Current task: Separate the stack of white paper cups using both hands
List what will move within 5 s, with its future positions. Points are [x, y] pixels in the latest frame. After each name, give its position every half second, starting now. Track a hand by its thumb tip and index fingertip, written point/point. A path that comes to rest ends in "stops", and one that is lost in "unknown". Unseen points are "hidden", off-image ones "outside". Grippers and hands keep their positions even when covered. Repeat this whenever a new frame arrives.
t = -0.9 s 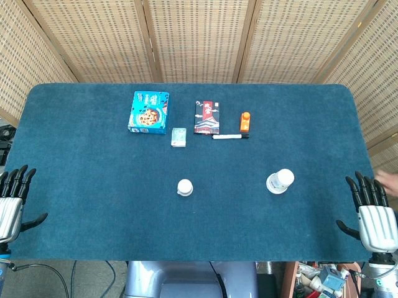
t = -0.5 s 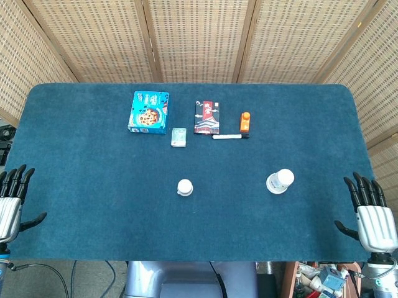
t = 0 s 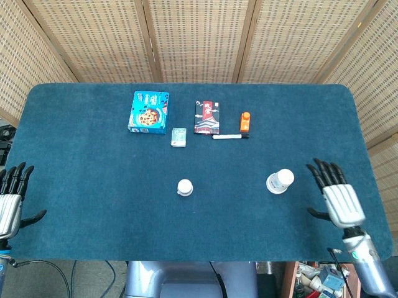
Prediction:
stack of white paper cups: [280, 181] [280, 181] [280, 181] [278, 182] [248, 170] [207, 158] [180, 154] [179, 158] [180, 158] [183, 158] [184, 158]
white paper cup with green and blue print: [279, 183] [279, 183] [279, 183] [277, 183] [246, 171] [205, 159] [178, 155] [177, 159] [178, 159] [181, 158] [181, 157]
left robot hand: [45, 211]/[33, 166] [45, 209]/[32, 165] [45, 209]/[32, 165] [48, 208]/[37, 164] [69, 186]/[65, 143] [107, 171]/[110, 131] [142, 163]/[149, 131] [159, 160]/[167, 139] [164, 159]/[169, 144] [167, 156]/[170, 147] [168, 154]/[171, 148]
right robot hand: [308, 209]/[307, 165] [284, 196]/[276, 158] [282, 194]/[276, 166] [279, 191]/[276, 170] [249, 178]/[250, 158] [209, 163]/[213, 146] [183, 157]/[189, 142] [181, 161]/[187, 145] [183, 162]/[189, 145] stops

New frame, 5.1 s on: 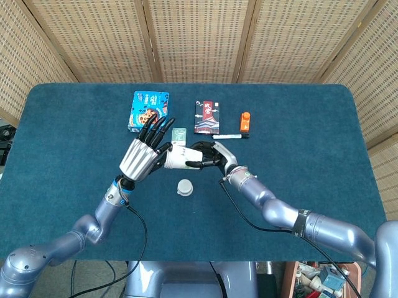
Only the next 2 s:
stack of white paper cups: [184, 158] [203, 155] [229, 157] [249, 163] [246, 150]
white paper cup with green and blue print: [181, 157] [152, 156] [117, 159] [101, 166] [119, 172]
left robot hand: [169, 154]/[172, 148] [141, 153]/[145, 143] [110, 153]/[115, 144] [98, 158]/[105, 148] [87, 164]/[93, 136]
right robot hand: [186, 163]/[191, 147] [204, 161]/[208, 145] [229, 163]/[234, 147] [250, 171]/[250, 151] [266, 179]/[261, 144]

